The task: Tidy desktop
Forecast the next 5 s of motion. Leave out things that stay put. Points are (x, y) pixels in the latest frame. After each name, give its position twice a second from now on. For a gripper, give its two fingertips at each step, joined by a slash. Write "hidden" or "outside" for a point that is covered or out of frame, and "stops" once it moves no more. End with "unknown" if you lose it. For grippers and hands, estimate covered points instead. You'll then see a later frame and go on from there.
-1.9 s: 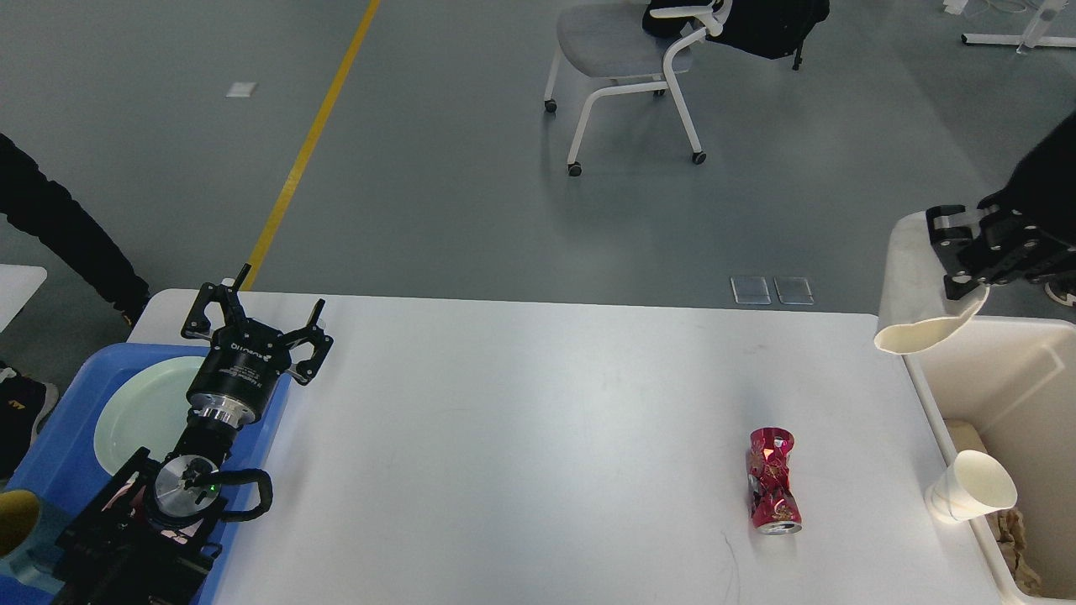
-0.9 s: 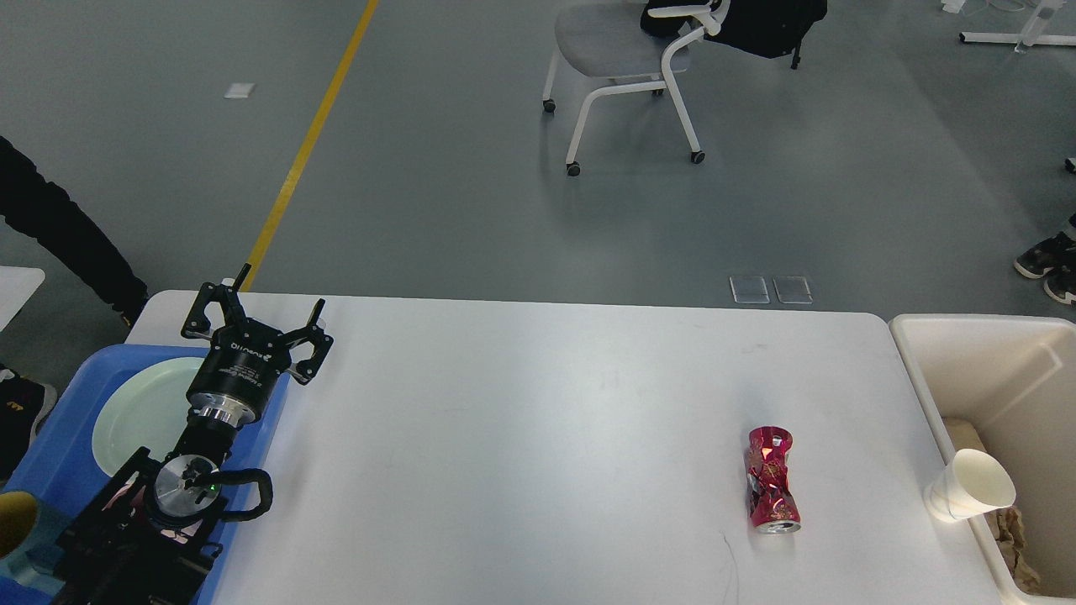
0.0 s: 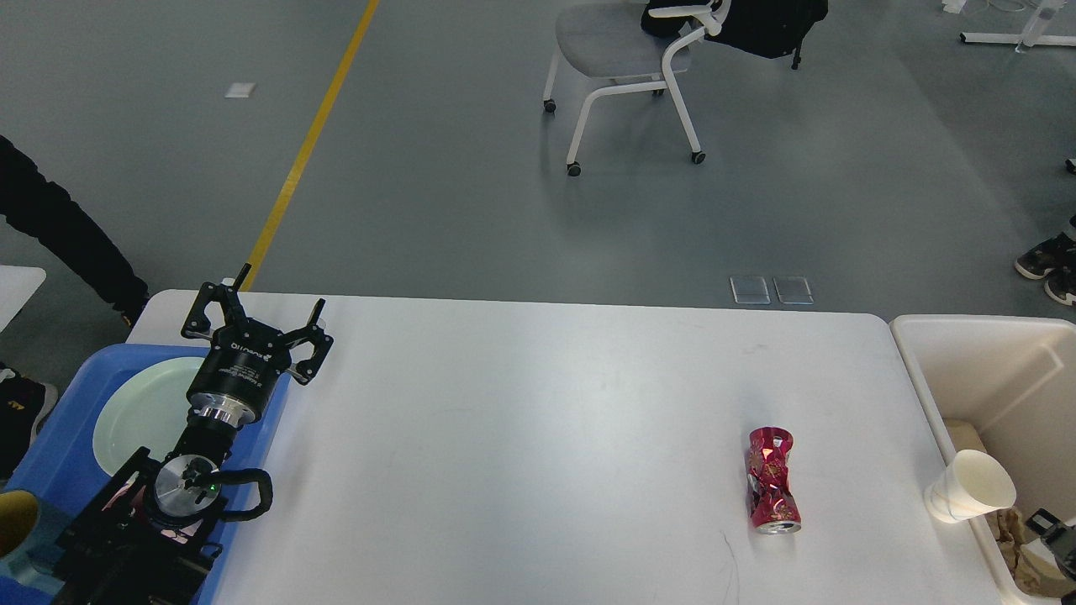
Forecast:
white paper cup: (1044, 556) (1026, 567) (1014, 575) stops
robot's right gripper: (1073, 550)/outside (1047, 528)/outside outside (1034, 236)/outside (841, 234)/(938, 243) (817, 242)/(922, 256) (884, 260)/(1002, 269) (996, 383)/outside (956, 451)/(1031, 505) (987, 469)/(1060, 527) (978, 486)/(1013, 519)

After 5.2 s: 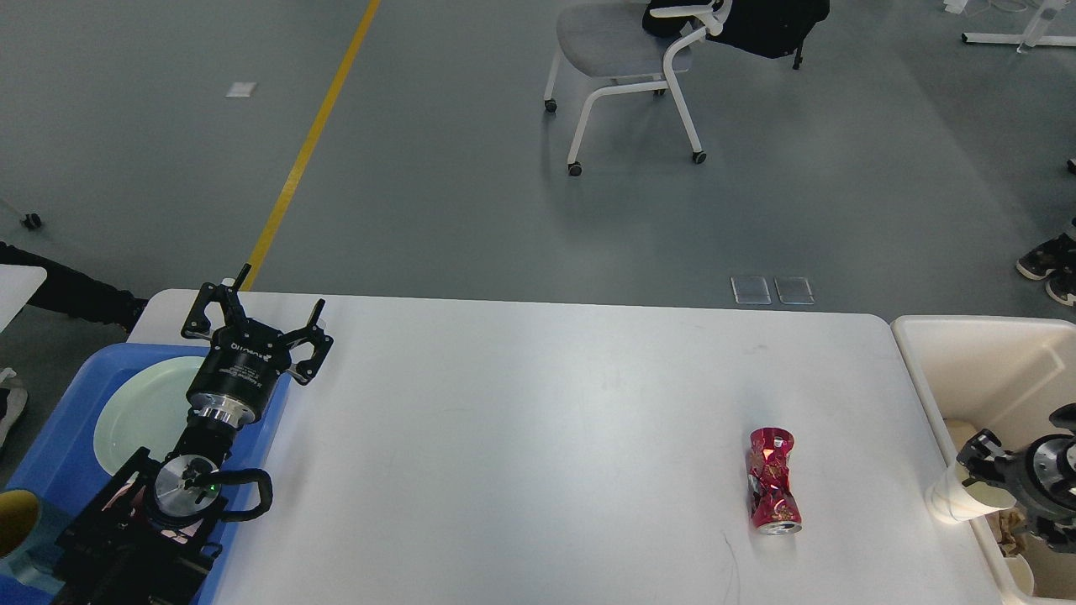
white paper cup: (970, 487) (967, 489) (957, 476) (986, 379) (1042, 365) hidden hidden hidden hidden (1047, 550) (1047, 550)
robot's right gripper: (983, 495)/(997, 509) (994, 510)/(994, 510) (976, 493)/(976, 493) (1011, 390)/(1011, 390) outside outside outside (1072, 551)/(1072, 551) (1047, 515)/outside (1071, 442)/outside (904, 284)/(996, 302)

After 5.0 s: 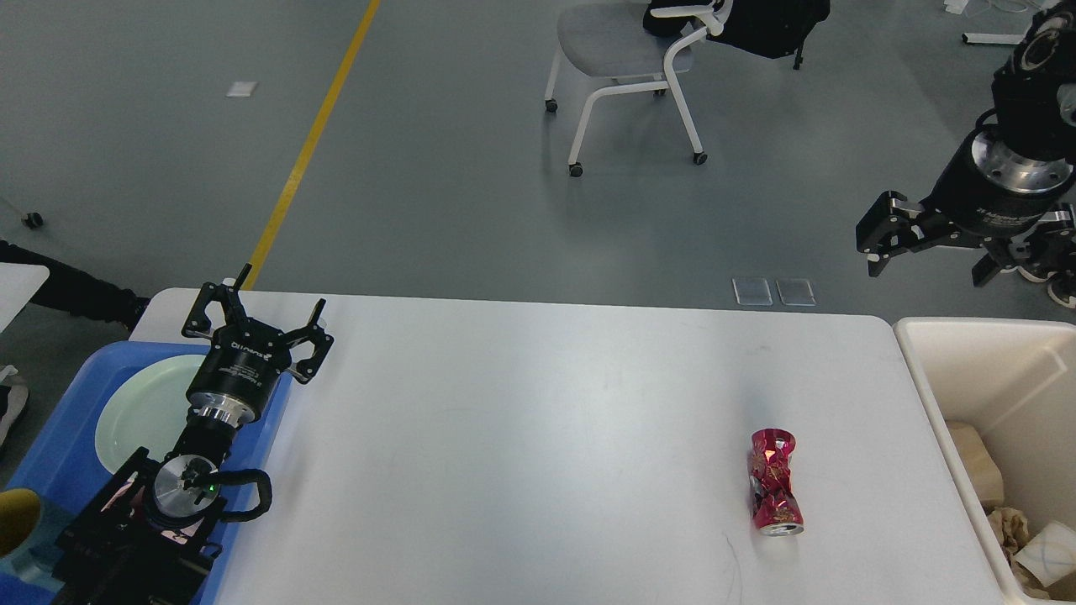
crushed red can: (773, 481) (773, 481) (773, 481) (773, 481) (773, 481) (774, 481) (780, 484) (777, 492) (808, 454) (898, 411) (955, 371)
robot's right gripper: (884, 275)/(978, 287) (862, 320)/(973, 317) (856, 348)/(966, 347) (792, 413)/(878, 425) (769, 453)/(838, 475) (745, 457)/(810, 482) (756, 468)/(788, 480) (767, 487)/(767, 487) (785, 446)/(785, 446) (867, 398)/(867, 398) (928, 353)/(928, 353)

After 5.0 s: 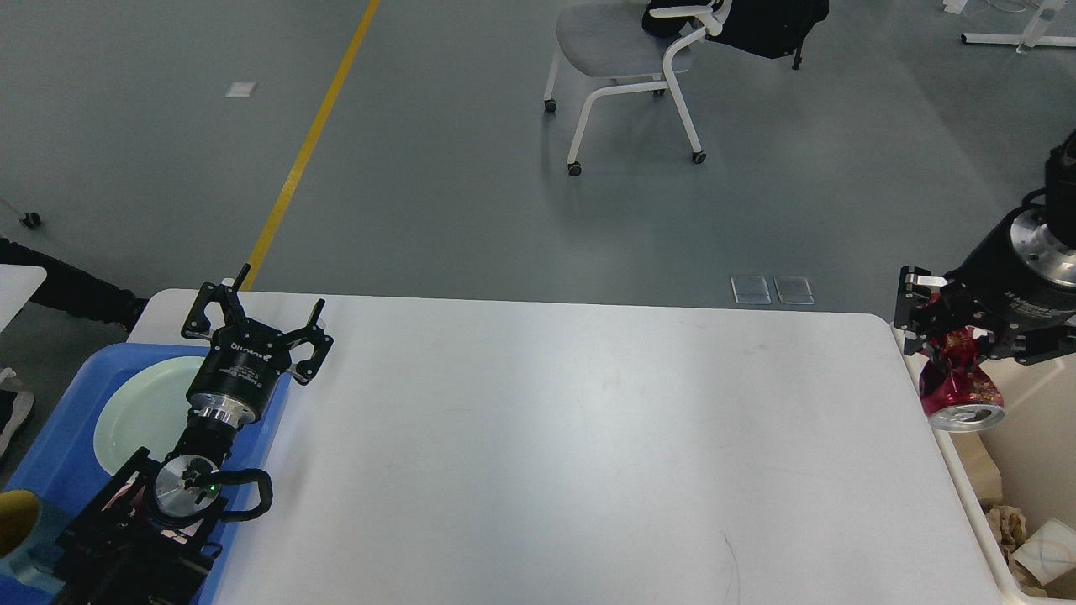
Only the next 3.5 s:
crushed red can: (957, 370) (1068, 450) (1061, 472) (1030, 487) (989, 504) (984, 499) (984, 499) hidden
robot's right gripper: (931, 353)/(931, 353) outside (1072, 459)/(1072, 459) (1042, 472)/outside (1028, 448)/outside (999, 256)/(983, 321) (923, 225)/(862, 272) (903, 269)/(839, 307)

